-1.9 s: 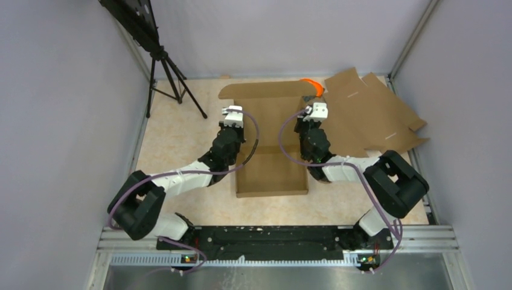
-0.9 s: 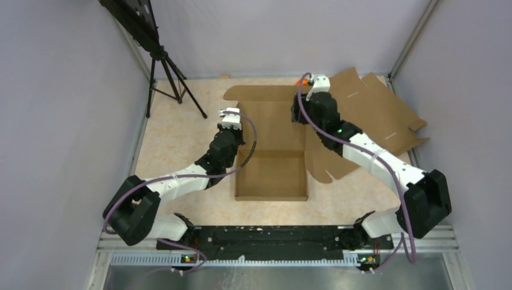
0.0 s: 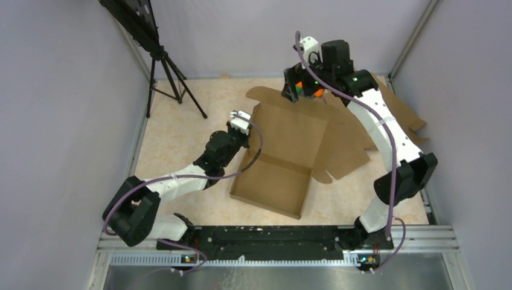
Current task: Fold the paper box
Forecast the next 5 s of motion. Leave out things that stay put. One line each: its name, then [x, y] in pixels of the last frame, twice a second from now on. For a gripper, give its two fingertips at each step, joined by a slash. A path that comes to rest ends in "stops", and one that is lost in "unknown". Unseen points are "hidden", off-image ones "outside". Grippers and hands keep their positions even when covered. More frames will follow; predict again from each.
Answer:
robot's left gripper: [253, 123]/[253, 123] [254, 124]/[254, 124] [254, 127]/[254, 127] [249, 126]/[256, 129] [230, 126]/[241, 128] [230, 125]/[236, 123] [233, 164]/[234, 163] [247, 167]/[247, 167] [247, 164]/[248, 164] [235, 131]/[249, 133] [244, 108]/[254, 118]
robot's right gripper: [282, 94]/[301, 81] [281, 108]/[296, 98] [284, 107]/[285, 107] [285, 101]/[285, 101] [284, 105]/[284, 105] [289, 104]/[289, 104] [293, 100]/[293, 100] [279, 112]/[279, 112] [274, 125]/[274, 125] stops

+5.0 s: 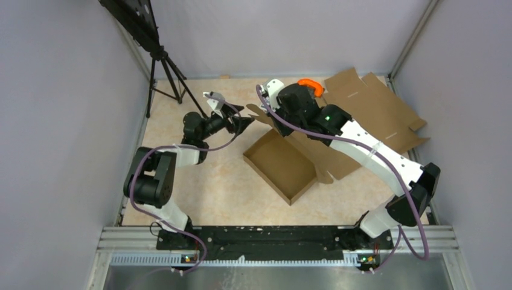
robot's left gripper: [245, 107]/[254, 117] [253, 109]/[257, 118] [256, 117]/[258, 120] [258, 116]/[262, 120] [257, 113]/[263, 119] [260, 118]/[263, 120] [267, 124]/[270, 127] [270, 113]/[274, 117] [274, 119]/[277, 122] [275, 121]/[277, 123] [277, 124]/[280, 127]
robot's right gripper: [275, 124]/[275, 124] [275, 124]/[275, 124] [275, 125]/[275, 125] [276, 124]/[276, 124] [285, 116]/[285, 116] [285, 116]/[285, 116] [285, 116]/[285, 116] [291, 111]/[291, 111] [291, 113]/[298, 109] [295, 120]/[297, 119] [295, 120]/[296, 120]

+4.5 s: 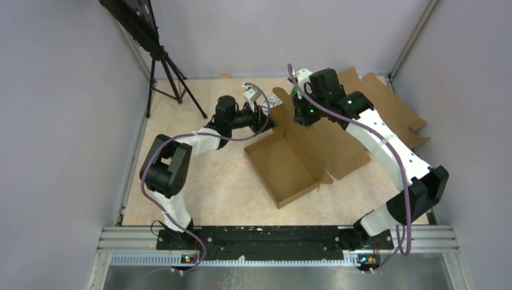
brown cardboard box with lid: [292, 153] [290, 156] [288, 160] [287, 161] [287, 161] [287, 161] [287, 162] [286, 165] stops
robot's left gripper: [275, 121]/[277, 124] [277, 124]/[280, 127] [273, 131]/[277, 134] [256, 141]/[266, 146] [237, 131]/[254, 139] [252, 119]/[261, 125] [264, 123]/[265, 124] [262, 130]/[262, 130] [260, 135]/[260, 135] [255, 136]/[255, 136] [255, 132]/[255, 132]
robot's right gripper: [295, 119]/[296, 119] [295, 120]/[296, 120] [285, 128]/[286, 128] [283, 132]/[283, 131] [282, 132]/[283, 131] [282, 133]/[283, 132] [281, 134]/[285, 131] [280, 134]/[296, 123] [303, 134]/[322, 126] [335, 152]/[349, 156] [342, 181]/[343, 182]

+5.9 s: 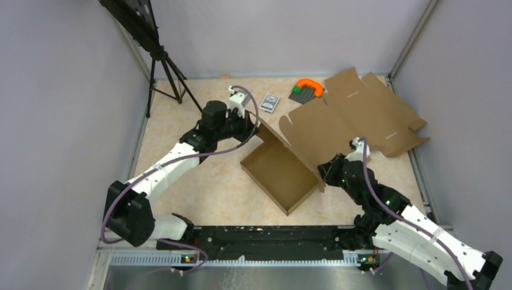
brown cardboard box with lid: [282, 166] [283, 167] [284, 166] [284, 165] [286, 163] [288, 158] [290, 158] [292, 157] [294, 156] [296, 155] [294, 159]
robot's left gripper: [259, 130]/[259, 130] [260, 130]/[260, 130] [260, 130]/[260, 130] [260, 130]/[260, 130] [260, 129]/[260, 129] [259, 129]/[259, 129] [258, 129]/[258, 129] [258, 129]/[258, 129] [259, 130]/[259, 130] [261, 129]/[261, 129] [260, 142]/[260, 142]
robot's right gripper: [319, 166]/[322, 167] [322, 165]/[334, 166] [322, 166]/[334, 161] [306, 187]/[323, 177] [312, 183]/[325, 178] [326, 163]/[331, 162] [329, 154]/[344, 153] [331, 154]/[339, 154] [331, 148]/[331, 148] [333, 150]/[333, 150] [325, 163]/[330, 165]

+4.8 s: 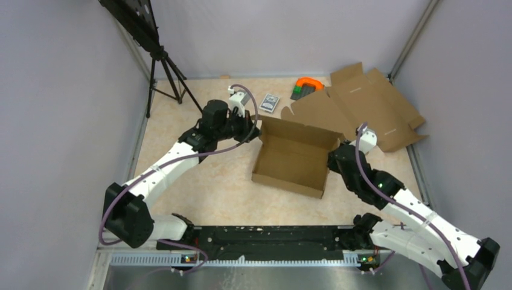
brown cardboard box with lid: [296, 155] [294, 161] [294, 160] [294, 160] [294, 160] [293, 160] [293, 161] [292, 163] [292, 166] stops
robot's left gripper: [261, 132]/[261, 132] [258, 145]/[258, 145] [258, 148]/[258, 148] [258, 148]/[258, 148] [258, 149]/[258, 149] [254, 153]/[259, 154] [240, 158]/[248, 160] [234, 155]/[244, 156] [239, 158]/[248, 159] [236, 159]/[247, 163] [234, 161]/[246, 166]
robot's right gripper: [330, 153]/[330, 154] [317, 170]/[329, 173] [307, 186]/[317, 182] [299, 154]/[313, 142] [292, 155]/[303, 141] [296, 153]/[297, 151] [295, 165]/[296, 163] [291, 179]/[292, 178] [289, 190]/[292, 186] [290, 185]/[299, 176] [296, 173]/[308, 168]

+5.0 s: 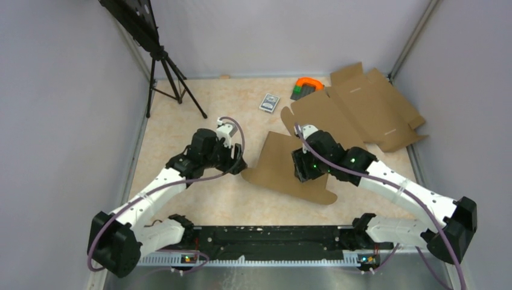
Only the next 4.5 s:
robot's left gripper: [234, 161]/[247, 166] [234, 160]/[244, 182] [239, 169]/[241, 192] [242, 167]/[246, 187] [245, 175]/[247, 182] [249, 177]/[251, 180] [250, 171]/[252, 173] [250, 167]/[251, 168] [246, 168]/[259, 176] [239, 158]/[256, 176]
robot's right gripper: [296, 173]/[308, 168] [298, 175]/[311, 169] [295, 174]/[307, 166] [292, 173]/[303, 164] [290, 173]/[300, 165] [291, 174]/[302, 166] [292, 175]/[302, 167] [305, 171]/[321, 168] [314, 176]/[331, 174] [309, 181]/[325, 178]

